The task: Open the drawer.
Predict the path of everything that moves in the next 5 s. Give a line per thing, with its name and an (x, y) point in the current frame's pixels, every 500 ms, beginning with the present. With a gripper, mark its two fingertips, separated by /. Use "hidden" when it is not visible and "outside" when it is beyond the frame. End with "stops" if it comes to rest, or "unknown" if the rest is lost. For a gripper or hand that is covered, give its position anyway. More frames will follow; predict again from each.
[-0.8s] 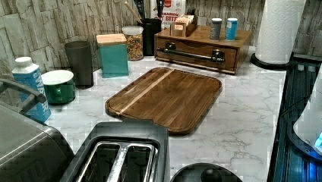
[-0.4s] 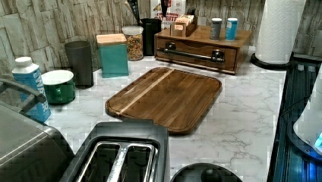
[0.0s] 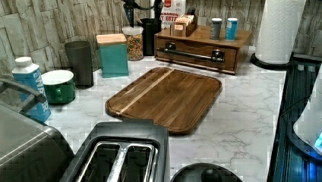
black robot gripper: (132, 27)/(157, 22) (149, 36)/(166, 29) (164, 37)/(177, 30) (169, 40)/(182, 32) (173, 49)/(186, 40) (174, 55)/(185, 47) (176, 62)/(185, 53) (176, 66)/(183, 59) (173, 69)/(178, 63) (169, 71)/(174, 67) (166, 74)/(169, 71)

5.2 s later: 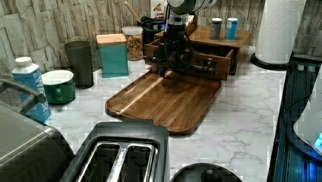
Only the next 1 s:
wooden drawer with black handle: (193, 56) (186, 62) (185, 62)
black robot gripper: (163, 78)/(166, 75) (155, 88)/(158, 85) (153, 88)/(165, 78)

